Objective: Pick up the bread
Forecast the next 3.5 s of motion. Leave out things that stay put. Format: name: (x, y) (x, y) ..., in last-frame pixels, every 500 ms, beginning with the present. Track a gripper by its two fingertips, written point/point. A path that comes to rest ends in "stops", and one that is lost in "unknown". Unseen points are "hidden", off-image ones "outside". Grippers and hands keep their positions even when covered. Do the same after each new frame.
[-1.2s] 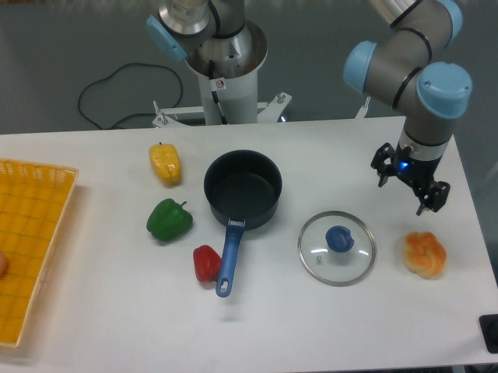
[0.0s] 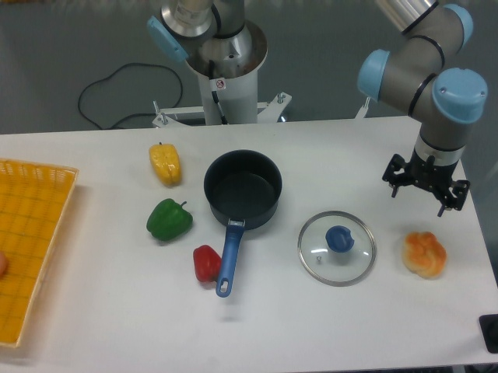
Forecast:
golden bread roll: (425, 254) (425, 254) (425, 255) (426, 256) (428, 257) (428, 250) (426, 228) (425, 213)
gripper: (446, 209)/(403, 193) (461, 231)/(415, 221) (461, 247)/(417, 239) (458, 249)/(415, 242) (445, 247)/(426, 244) (438, 242)/(438, 242) (444, 220)/(444, 220) (424, 192)/(424, 192)

